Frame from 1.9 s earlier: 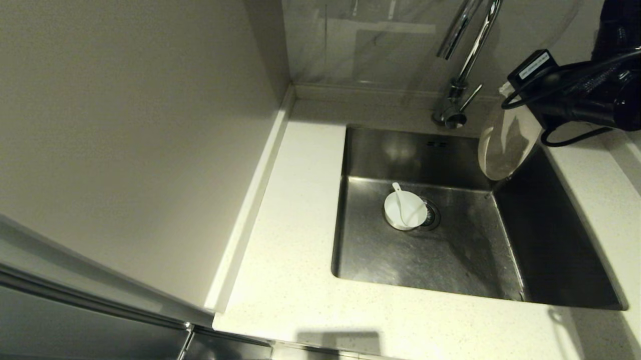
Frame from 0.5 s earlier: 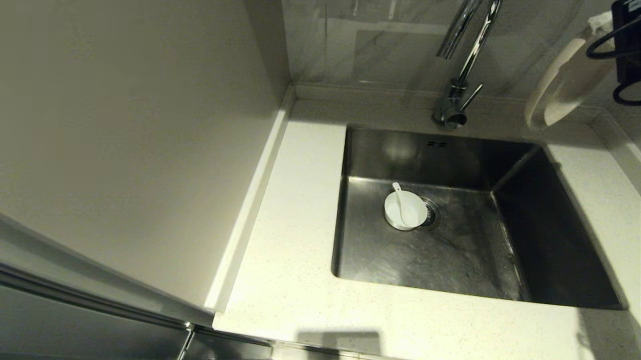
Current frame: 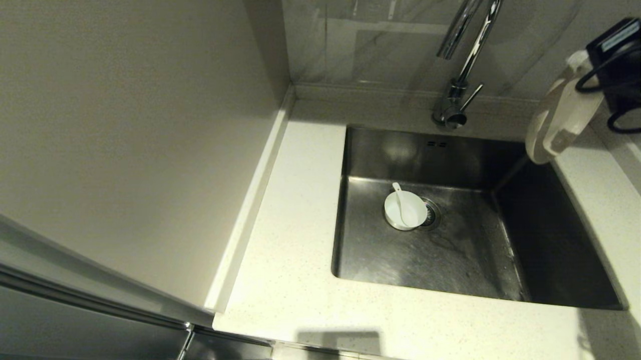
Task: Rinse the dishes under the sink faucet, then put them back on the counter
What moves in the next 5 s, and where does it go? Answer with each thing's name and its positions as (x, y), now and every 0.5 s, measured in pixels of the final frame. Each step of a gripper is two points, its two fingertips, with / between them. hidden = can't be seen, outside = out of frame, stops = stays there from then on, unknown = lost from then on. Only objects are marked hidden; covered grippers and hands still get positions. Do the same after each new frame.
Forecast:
beige plate: (565, 112) (545, 195) (527, 207) (507, 209) (489, 210) (477, 212) (474, 219) stops
robot's right gripper: (573, 61)/(573, 62) (518, 173)/(520, 174) (492, 200)/(493, 200) (472, 218)/(473, 218) (457, 220)/(458, 219) (449, 222)/(450, 222) (449, 231)/(450, 231) (444, 229)/(460, 216) (448, 213)/(476, 197) (486, 161)/(529, 145) (546, 134)/(580, 127)

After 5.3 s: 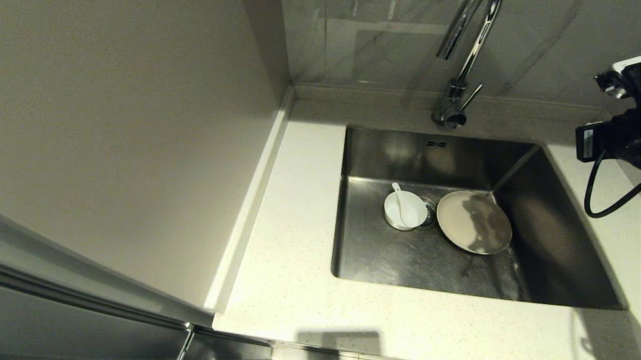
robot's right gripper: (588, 128)/(590, 128) (612, 103)/(614, 103) outside outside outside outside outside outside outside outside outside

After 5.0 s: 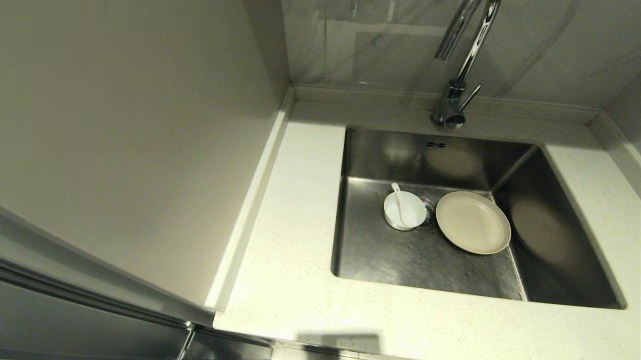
robot's right gripper: outside outside outside (543, 77)/(544, 78) (502, 67)/(503, 68) (512, 50)/(513, 51) (497, 62)/(498, 62) (485, 70)/(486, 71) (479, 77)/(480, 78) (482, 87)/(483, 88) (487, 90)/(488, 91)

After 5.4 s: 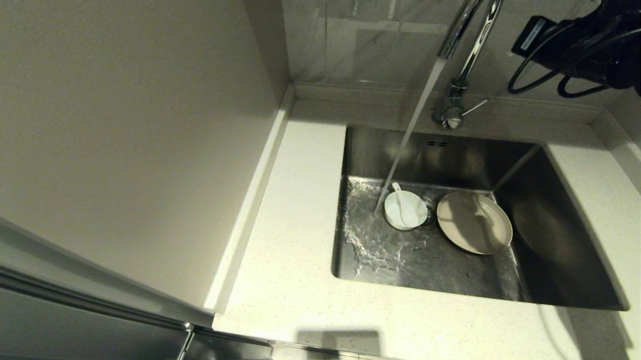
robot's right gripper: (518, 43)/(519, 44) outside outside outside outside outside outside stops

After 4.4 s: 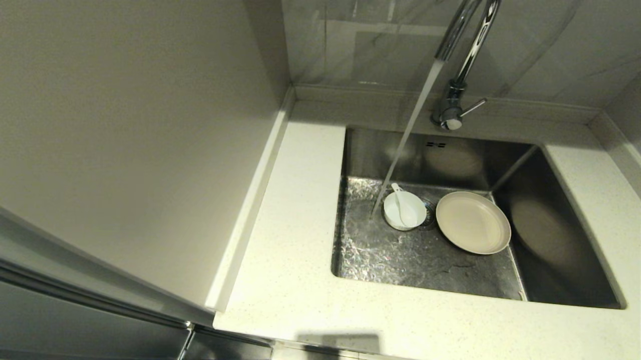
robot's right gripper: outside outside outside outside outside outside outside outside (584, 113)/(585, 114) (502, 110)/(503, 111) (477, 105)/(478, 106)

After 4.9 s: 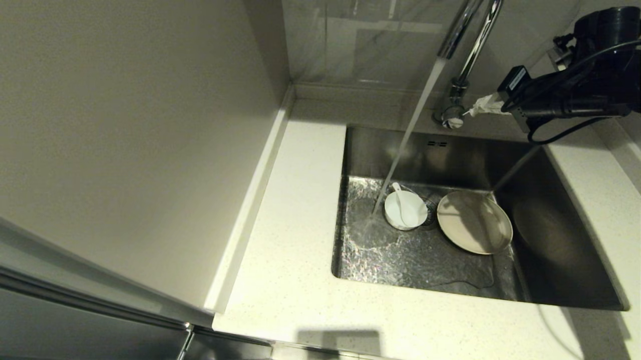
robot's right gripper: (478, 104)/(479, 105) (473, 111)/(473, 112) (470, 100)/(470, 101) (467, 93)/(468, 94) (459, 100)/(460, 101) (455, 82)/(455, 83) (459, 78)/(459, 78) (481, 127)/(481, 128) (485, 123)/(485, 123) (483, 107)/(483, 108) (477, 109)/(477, 110)

